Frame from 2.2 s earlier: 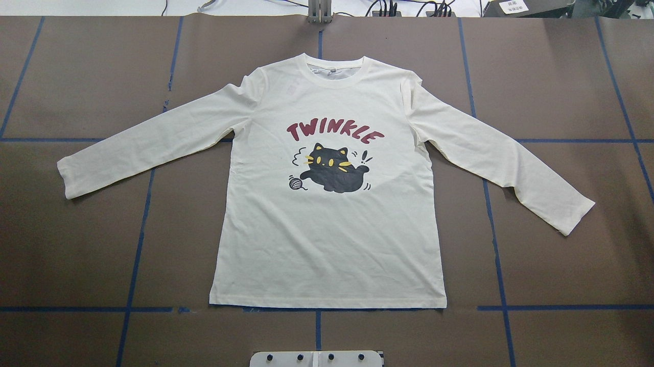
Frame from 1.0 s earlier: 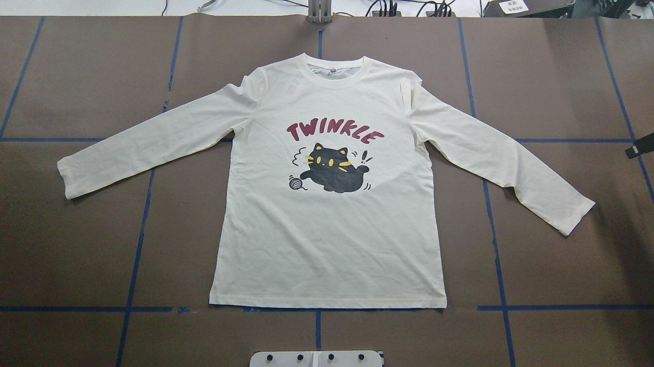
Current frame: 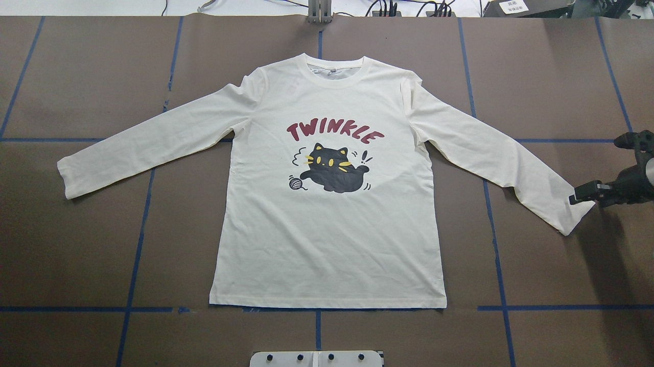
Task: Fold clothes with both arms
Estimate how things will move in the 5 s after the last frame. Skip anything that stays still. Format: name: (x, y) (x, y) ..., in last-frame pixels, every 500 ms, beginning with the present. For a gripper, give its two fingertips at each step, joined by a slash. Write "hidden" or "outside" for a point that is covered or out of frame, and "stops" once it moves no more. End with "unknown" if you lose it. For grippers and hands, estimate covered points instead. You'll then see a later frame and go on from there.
white long-sleeve shirt: (328, 180) (328, 180) (328, 180) (325, 180) (315, 180) (309, 181) stops
robot's left gripper: outside outside outside outside outside outside outside outside (12, 152)/(44, 154) (44, 162)/(74, 163) (57, 164)/(70, 165)
robot's right gripper: (570, 201)/(599, 204) (574, 203)/(591, 205) (578, 202)/(579, 202) (541, 173)/(542, 173) (420, 111)/(420, 111) (275, 118)/(276, 118) (213, 141)/(218, 142) (190, 127)/(229, 133) (308, 99)/(345, 111) (405, 84)/(439, 99) (414, 84)/(448, 99)

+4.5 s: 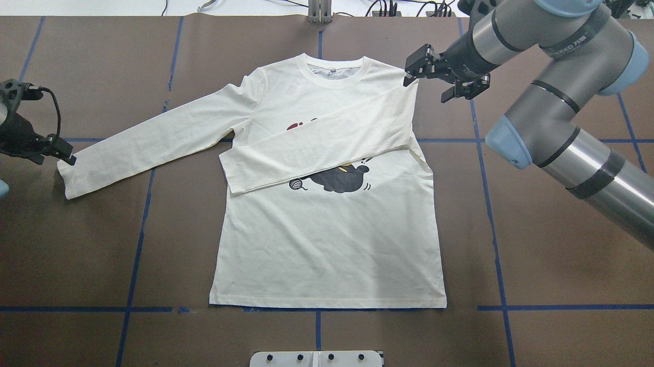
white long-sleeve shirt: (305, 181) (305, 181) (305, 181) (305, 181) (305, 181) (305, 181) (311, 182) (322, 183) (328, 186) stops
robot's left gripper: (45, 162)/(74, 163) (58, 165)/(69, 165) (56, 164)/(71, 165) (56, 165)/(71, 166) (58, 167)/(72, 168) (68, 165)/(69, 165) (98, 143)/(99, 143) (231, 116)/(232, 116) (385, 128)/(386, 128) (406, 137)/(419, 134) (336, 141)/(369, 132)
robot's right gripper: (406, 84)/(440, 99) (414, 85)/(448, 99) (415, 85)/(449, 100) (417, 86)/(451, 101) (417, 87)/(451, 102) (418, 87)/(452, 102) (440, 82)/(474, 98) (501, 82)/(535, 94) (525, 87)/(558, 98) (528, 90)/(561, 101) (468, 130)/(504, 143)

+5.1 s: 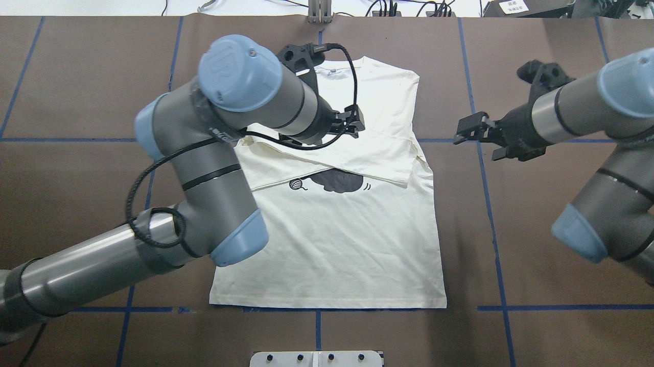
robot's left gripper: (320, 141)/(353, 133) (262, 145)/(292, 138) (257, 139)/(289, 129) (249, 129)/(282, 118) (241, 128)/(273, 117) (236, 126)/(268, 115) (229, 124)/(261, 112) (213, 140)/(244, 128) (209, 230)/(239, 217) (205, 292)/(234, 280) (203, 307)/(229, 296)
robot's right gripper: (453, 144)/(488, 159) (400, 233)/(435, 251) (416, 275)/(447, 295) (426, 293)/(454, 311) (432, 299)/(452, 312) (433, 304)/(449, 314) (443, 306)/(443, 306) (443, 305)/(443, 305) (438, 312)/(438, 312) stops

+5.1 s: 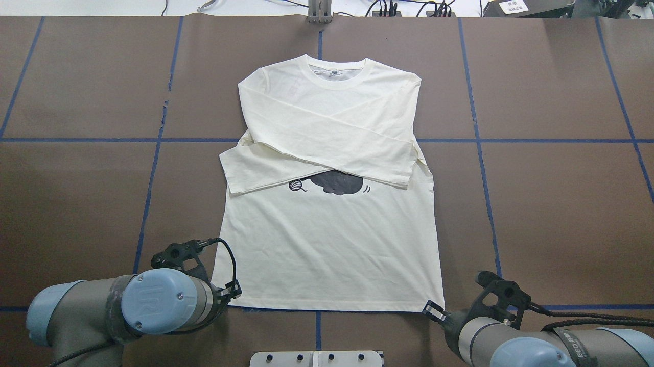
white long-sleeve shirt: (328, 188) (328, 188) (327, 188) (327, 189) (329, 195) (333, 216) (331, 178) (330, 159) (330, 151) stops
robot's left gripper: (202, 308)/(228, 297) (203, 308)/(225, 298) (203, 307)/(222, 299) (214, 300)/(215, 299) (215, 305)/(216, 305) (219, 326)/(220, 326) (224, 215)/(225, 215) (232, 145)/(232, 145) (233, 122)/(233, 121) (232, 115)/(233, 115) (229, 114)/(237, 110)
robot's right gripper: (439, 314)/(439, 314) (440, 313)/(440, 313) (440, 313)/(440, 313) (440, 313)/(440, 313) (444, 317)/(444, 317) (465, 327)/(465, 327) (432, 228)/(432, 228) (436, 143)/(436, 143) (430, 110)/(430, 110) (428, 104)/(428, 104) (420, 102)/(427, 104)

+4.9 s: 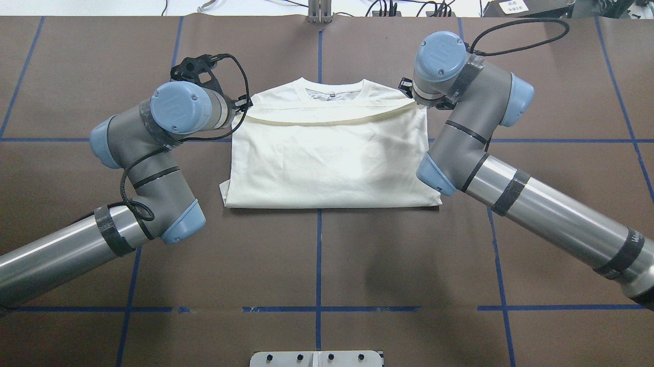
white long-sleeve shirt: (330, 148) (330, 148) (330, 148) (330, 148) (330, 148) (356, 179) (389, 232) (395, 250) stops
robot's left gripper: (230, 113)/(236, 111) (226, 116)/(240, 111) (225, 119)/(240, 112) (225, 119)/(239, 113) (225, 119)/(240, 113) (227, 117)/(242, 110) (234, 126)/(249, 119) (255, 170)/(275, 158) (269, 234)/(289, 221) (266, 239)/(284, 228) (266, 237)/(280, 228)
robot's right gripper: (422, 103)/(426, 104) (423, 133)/(439, 141) (425, 191)/(445, 202) (426, 198)/(443, 207) (443, 201)/(443, 201) (457, 231)/(458, 231) (463, 364)/(465, 364) (446, 322)/(471, 335) (446, 181)/(480, 209) (448, 154)/(482, 180) (449, 153)/(483, 180)

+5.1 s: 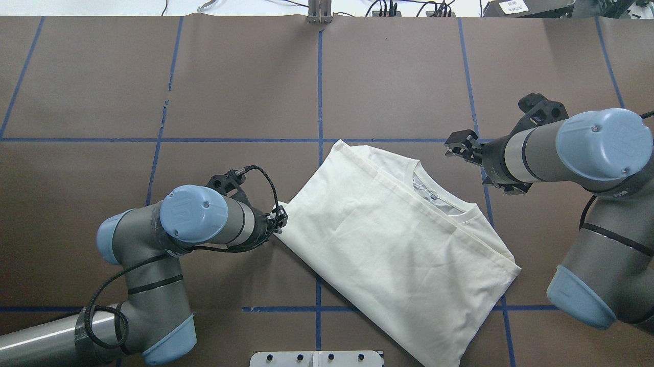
white long-sleeve shirt: (395, 250) (395, 250) (394, 249) (379, 234) (353, 207) (326, 180) (320, 174) stops
robot's left gripper: (266, 236)/(280, 228) (267, 228)/(276, 223) (268, 218)/(269, 218) (254, 183)/(254, 183) (264, 83)/(264, 82) (268, 68)/(275, 63) (254, 86)/(265, 78) (255, 88)/(265, 80) (255, 88)/(265, 80) (255, 88)/(265, 80) (252, 95)/(263, 87)
robot's right gripper: (449, 153)/(483, 180) (449, 153)/(483, 180) (449, 154)/(483, 180) (439, 151)/(472, 178) (413, 147)/(446, 173) (388, 160)/(422, 184) (361, 227)/(396, 246) (363, 247)/(390, 262) (370, 251)/(389, 262) (375, 259)/(376, 259) (375, 256)/(376, 257)

